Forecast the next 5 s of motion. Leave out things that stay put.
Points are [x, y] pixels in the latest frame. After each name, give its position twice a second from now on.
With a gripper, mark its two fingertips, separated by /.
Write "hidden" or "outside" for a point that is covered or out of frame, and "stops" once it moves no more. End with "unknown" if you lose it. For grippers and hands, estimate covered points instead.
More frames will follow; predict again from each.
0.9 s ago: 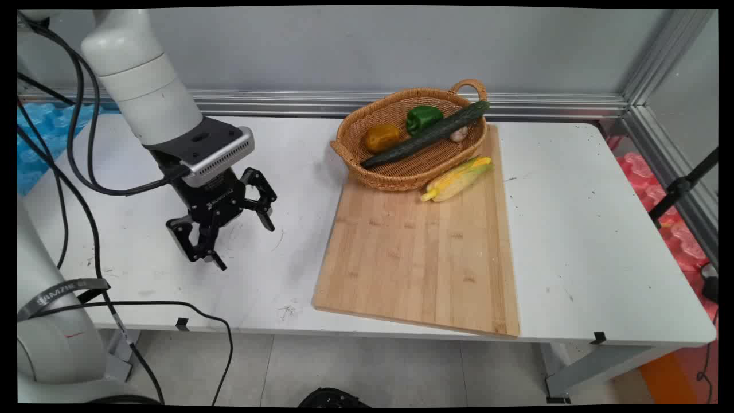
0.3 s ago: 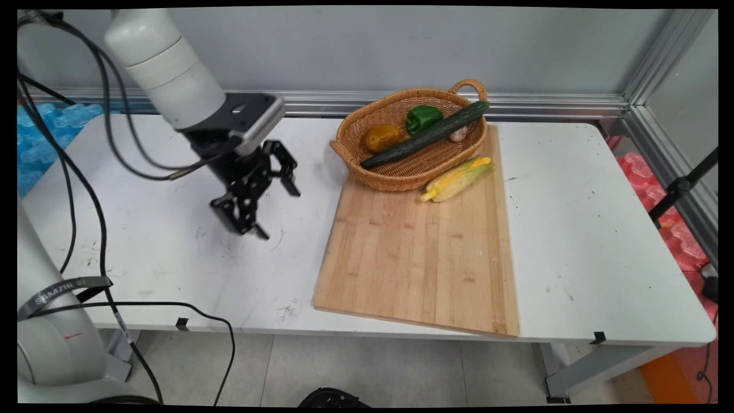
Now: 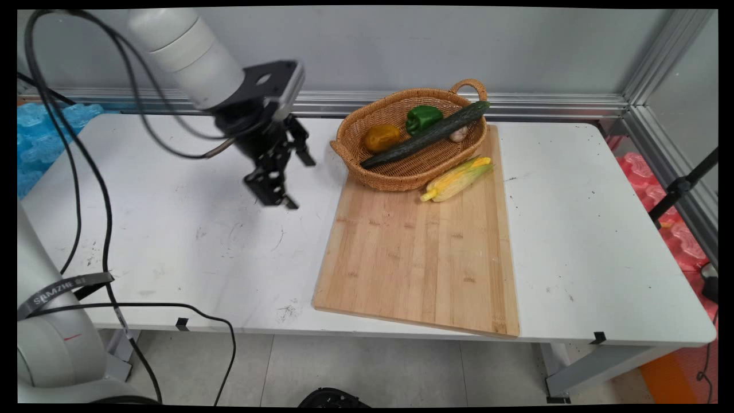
green cucumber: [427, 135] [427, 135] [427, 135] [427, 135] [427, 135] [428, 134] [430, 132] [432, 130] [455, 112] [462, 128] [449, 161]
robot gripper: [296, 209]/[313, 165] [342, 169]/[342, 129] [387, 142]/[375, 114] [415, 143]/[401, 119] [423, 150]/[409, 126] [428, 146]/[416, 127] [432, 142]/[423, 127] [437, 138]/[430, 126] [458, 120]/[450, 109] [465, 137]/[458, 123] [452, 171]/[446, 157]

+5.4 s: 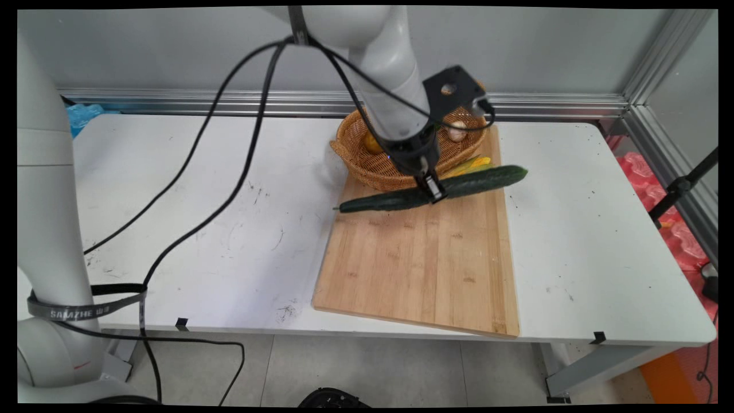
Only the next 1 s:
green cucumber: [435, 190] [421, 212] [415, 221]
robot gripper: [439, 201]/[434, 186] [425, 222]/[421, 209] [424, 238]/[416, 214]

